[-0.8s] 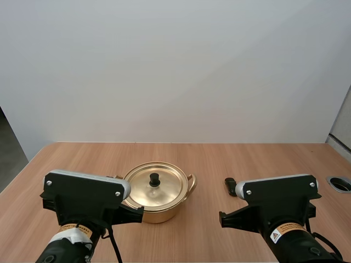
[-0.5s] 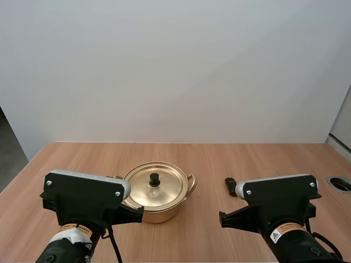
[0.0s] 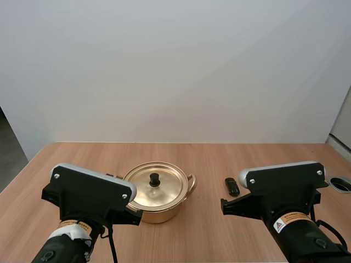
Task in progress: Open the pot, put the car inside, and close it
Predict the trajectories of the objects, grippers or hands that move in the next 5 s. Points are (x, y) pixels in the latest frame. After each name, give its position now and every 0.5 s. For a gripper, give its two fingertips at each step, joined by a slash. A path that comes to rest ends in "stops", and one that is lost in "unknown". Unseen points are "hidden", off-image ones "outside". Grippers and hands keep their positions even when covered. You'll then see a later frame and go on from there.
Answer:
gold pot lid with black knob: (155, 186) (155, 186) (155, 186) (155, 186) (155, 186) (149, 149) (143, 113) (146, 68) (153, 44) (154, 56) (153, 85)
small black toy car: (232, 187) (232, 187) (232, 187) (232, 187) (232, 187) (234, 186) (235, 186) (219, 162) (179, 170) (161, 187) (163, 190)
robot's left gripper: (109, 180)/(109, 180) (116, 146)/(116, 146) (156, 161)/(157, 161) (153, 171)/(168, 179) (155, 175)/(163, 180) (155, 162)/(163, 166) (141, 107)/(151, 111) (137, 47)/(149, 51) (143, 24)/(156, 26) (146, 29)/(159, 31) (148, 60)/(160, 63)
robot's right gripper: (253, 179)/(253, 179) (257, 159)/(257, 159) (245, 159)/(245, 159) (227, 164)/(247, 158) (226, 170)/(243, 164) (220, 181)/(238, 176) (232, 187)/(243, 184) (223, 156)/(234, 151) (157, 177)/(166, 169) (151, 193)/(164, 181) (198, 141)/(198, 141)

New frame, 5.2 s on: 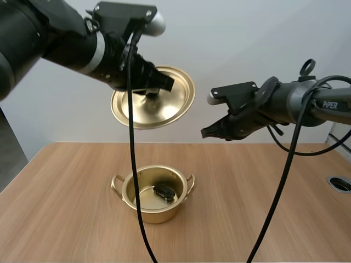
gold pot lid with black knob: (153, 97) (153, 125) (153, 154) (152, 182) (154, 184) stops
robot's left gripper: (146, 82)/(157, 85) (147, 155)/(156, 158) (158, 167)/(166, 170) (151, 170)/(160, 174) (152, 134)/(154, 135) (139, 85)/(139, 85) (107, 111)/(107, 112) (110, 161)/(110, 161) (110, 173)/(110, 173) (113, 175)/(113, 175) (111, 181)/(111, 181)
robot's right gripper: (221, 135)/(221, 135) (249, 131)/(249, 131) (247, 129)/(247, 129) (246, 130)/(246, 130) (243, 127)/(243, 127) (227, 106)/(227, 106) (220, 111)/(220, 111) (217, 140)/(217, 140) (229, 147)/(229, 147) (237, 162)/(237, 162) (238, 192)/(238, 192)

